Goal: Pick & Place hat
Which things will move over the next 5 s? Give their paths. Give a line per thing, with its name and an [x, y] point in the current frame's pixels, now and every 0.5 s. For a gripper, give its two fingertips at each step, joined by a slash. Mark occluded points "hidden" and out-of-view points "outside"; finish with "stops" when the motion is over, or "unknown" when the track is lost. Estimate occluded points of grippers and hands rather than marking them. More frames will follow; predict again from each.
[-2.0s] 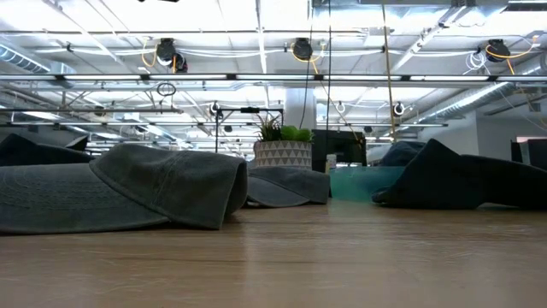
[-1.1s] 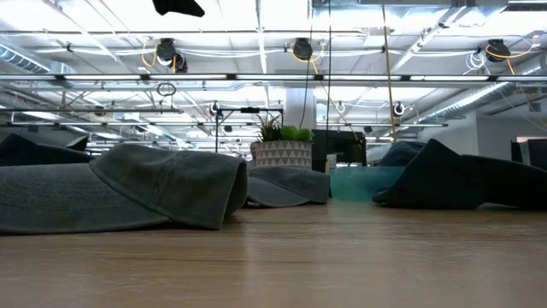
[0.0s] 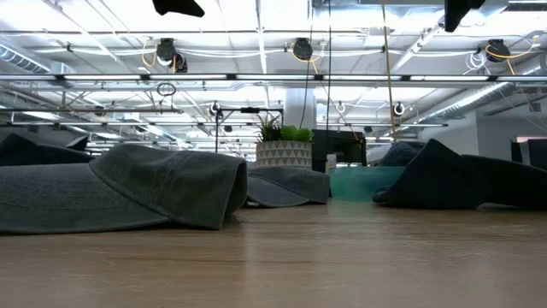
dark navy baseball cap: [466, 179] [466, 179] [466, 179] [466, 179] [466, 179] [466, 179] [462, 175] [441, 155] [372, 98] [322, 36] [310, 18]
robot's left gripper: [204, 17]/outside [202, 18]/outside [201, 19]/outside [201, 19]/outside [201, 22]/outside [199, 24]/outside [201, 22]/outside [201, 23]/outside [198, 29]/[190, 13] [192, 34]/[177, 27] [194, 32]/[171, 34]
robot's right gripper: [475, 14]/[453, 34] [494, 51]/[473, 62] [515, 78]/[487, 84] [518, 129]/[492, 128] [520, 181]/[498, 166] [521, 181]/[509, 173] [526, 179]/[526, 179] [505, 145]/[505, 145] [410, 99]/[410, 99] [361, 15]/[361, 15] outside

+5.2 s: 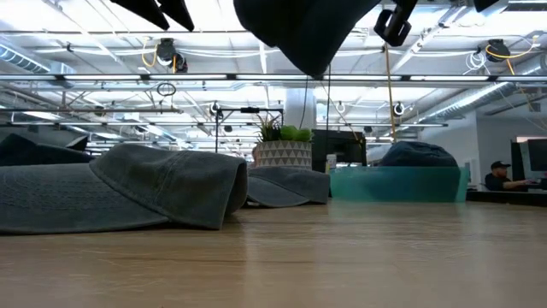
robot's left gripper: [194, 31]/[171, 28] outside outside outside outside outside outside outside outside outside outside

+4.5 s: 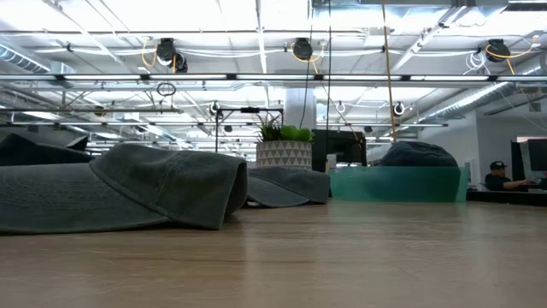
dark navy baseball cap: hidden hidden hidden hidden hidden hidden hidden hidden [296, 1] [363, 3] [384, 4]

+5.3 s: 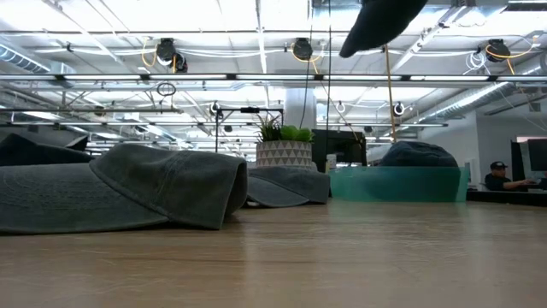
dark navy baseball cap: [386, 5] [387, 10] [390, 12] [385, 47] [376, 88] [369, 116] [378, 136] [392, 145] [399, 157] stops
robot's right gripper: outside outside outside [369, 13]/[369, 13] [360, 51]/[360, 51] [355, 73]/[355, 73] [374, 100]/[375, 99] [386, 106]/[386, 106] [416, 144]/[416, 143] [406, 133]/[416, 129] [404, 97]/[421, 97]

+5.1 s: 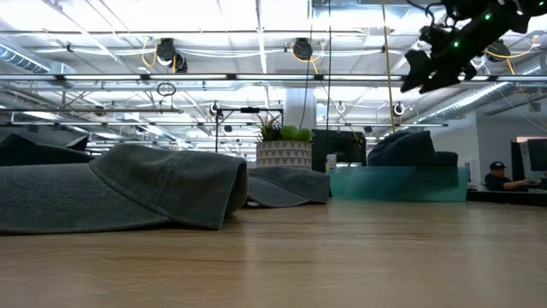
robot's left gripper: outside outside outside outside outside outside outside outside [106, 22]/outside [105, 75]/[70, 64] [102, 127]/[64, 129]
robot's right gripper: [401, 90]/[418, 91] [383, 49]/[399, 56] [368, 23]/[377, 37] outside outside outside outside outside outside stops

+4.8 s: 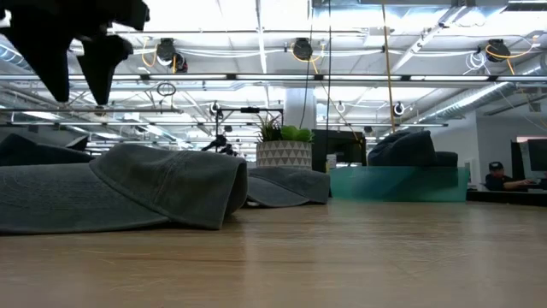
dark navy baseball cap: [44, 169] [44, 170] [43, 171] [59, 161] [99, 136] [139, 111] [185, 46] [213, 7] hidden hidden hidden
robot's left gripper: [100, 106]/[64, 103] [102, 153]/[65, 163] [101, 174]/[78, 182] [85, 180]/[85, 181] [140, 130]/[139, 130] [175, 80]/[175, 80] [210, 3]/[210, 3] outside outside outside outside

